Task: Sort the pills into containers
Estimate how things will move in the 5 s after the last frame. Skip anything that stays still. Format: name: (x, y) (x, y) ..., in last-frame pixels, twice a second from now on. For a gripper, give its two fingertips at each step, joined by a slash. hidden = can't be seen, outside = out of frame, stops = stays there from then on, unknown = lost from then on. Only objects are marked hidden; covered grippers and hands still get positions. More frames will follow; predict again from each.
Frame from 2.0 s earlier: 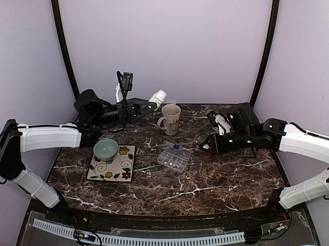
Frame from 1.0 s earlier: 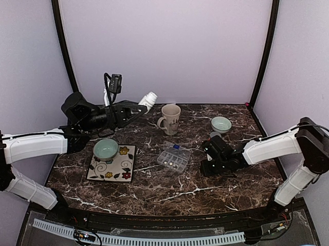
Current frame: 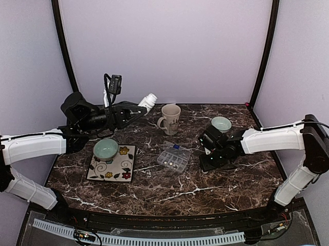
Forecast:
white pill bottle: (147, 103) (146, 104) (146, 104) (146, 104) (147, 106) (146, 107) (147, 111) (150, 120) (154, 121) (162, 127) (167, 129)
white bottle cap: (205, 171) hidden hidden hidden hidden hidden (204, 154) (205, 129) (196, 116) (184, 118) (178, 120)
robot's left gripper: (147, 108)/(145, 110) (147, 109)/(145, 111) (146, 109)/(144, 111) (146, 109)/(144, 111) (147, 110)/(145, 112) (146, 111)/(145, 113) (147, 115)/(145, 117) (149, 125)/(147, 126) (153, 126)/(150, 127) (161, 132)/(157, 133) (164, 134)/(161, 135)
robot's right gripper: (201, 166)/(209, 164) (201, 171)/(209, 168) (201, 171)/(210, 168) (201, 172)/(209, 169) (202, 172)/(208, 169) (201, 170)/(206, 168) (201, 157)/(206, 156) (205, 132)/(209, 131) (196, 119)/(198, 120) (184, 121)/(186, 121) (178, 124)/(180, 124)

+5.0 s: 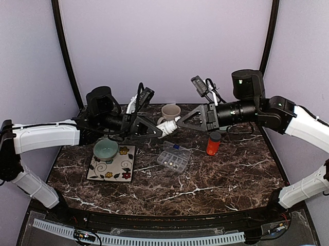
robot's left gripper: (164, 134)/(161, 135) (166, 135)/(163, 135) (167, 134)/(163, 135) (167, 132)/(164, 133) (167, 132)/(164, 133) (167, 134)/(163, 134) (167, 133)/(163, 134) (166, 133)/(163, 133) (167, 132)/(163, 133) (168, 129)/(165, 130) (168, 129)/(165, 129)

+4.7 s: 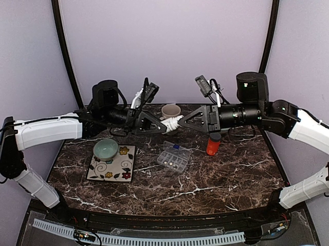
white bottle cap: (180, 119) (179, 118) (178, 117) (178, 117) (178, 118) (176, 117) stops
robot's left gripper: (168, 129)/(165, 129) (168, 128)/(165, 128) (168, 128)/(165, 128) (168, 128)/(164, 129) (169, 129)/(166, 129) (169, 127)/(167, 128) (166, 124)/(166, 127) (164, 124)/(167, 133) (162, 126)/(166, 136) (160, 118)/(166, 127) (166, 119)/(172, 128)
robot's right gripper: (180, 123)/(182, 123) (178, 122)/(181, 122) (178, 120)/(180, 120) (177, 121)/(179, 121) (178, 122)/(180, 122) (177, 121)/(179, 121) (173, 120)/(176, 122) (171, 123)/(174, 126) (170, 127)/(173, 130) (169, 117)/(172, 121) (169, 117)/(175, 124)

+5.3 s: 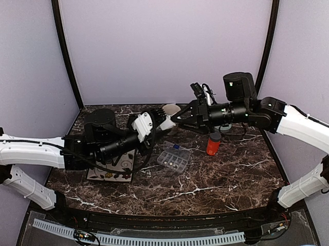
white pill bottle: (166, 124) (155, 101) (162, 115) (167, 126) (167, 128) (167, 128) (166, 129) (166, 127) (166, 123) (164, 122) (168, 122)
white bottle cap: (173, 119) (162, 96) (169, 112) (174, 123) (174, 125) (174, 126) (173, 126) (173, 125) (172, 120) (171, 119) (174, 119)
robot's left gripper: (163, 118)/(169, 128) (148, 102)/(154, 110) (161, 114)/(162, 118) (164, 130)/(161, 132) (164, 133)/(161, 135) (165, 133)/(161, 134) (165, 133)/(161, 134) (164, 133)/(161, 134) (165, 126)/(163, 130) (162, 123)/(164, 131) (162, 121)/(167, 131)
robot's right gripper: (173, 119)/(180, 125) (181, 132)/(190, 134) (191, 124)/(198, 119) (182, 129)/(187, 123) (179, 129)/(183, 124) (175, 128)/(178, 124) (172, 128)/(175, 125) (171, 126)/(173, 124) (170, 119)/(173, 119) stops

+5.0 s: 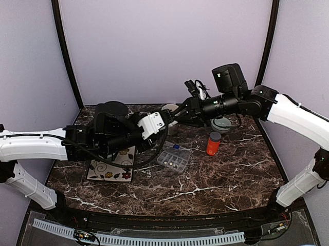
white pill bottle: (169, 122) (169, 120) (170, 123) (172, 128) (193, 138) (216, 153) (216, 156) (217, 159) stops
white bottle cap: (175, 119) hidden hidden hidden (197, 133) hidden hidden hidden hidden hidden (218, 156)
robot's left gripper: (163, 120)/(167, 130) (164, 111)/(170, 120) (162, 112)/(169, 124) (156, 108)/(168, 123) (139, 110)/(152, 121) (139, 123)/(151, 133) (139, 128)/(151, 138) stops
robot's right gripper: (170, 118)/(173, 121) (172, 110)/(176, 113) (171, 111)/(174, 115) (171, 123)/(175, 126) (194, 133)/(199, 133) (216, 149)/(221, 148) (220, 154)/(225, 154) (217, 155)/(222, 155) (215, 157)/(221, 156) (214, 157)/(223, 155) (215, 148)/(225, 147)

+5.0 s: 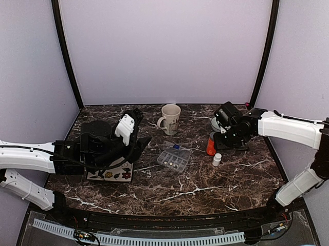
robot's left gripper: (139, 129)/(150, 138) (146, 143)/(152, 147) (156, 163)/(156, 163) (160, 171)/(160, 171) (163, 171)/(163, 171) (163, 169)/(163, 169) (160, 167)/(161, 167) (159, 165)/(160, 165) stops
robot's right gripper: (215, 146)/(225, 145) (201, 132)/(207, 131) (189, 141)/(193, 140) (184, 142)/(187, 141) (181, 143)/(184, 142) (178, 146)/(181, 145) (174, 149)/(177, 149) (173, 155)/(176, 155) (170, 162)/(173, 161) (170, 166)/(172, 165) (169, 166)/(172, 165)

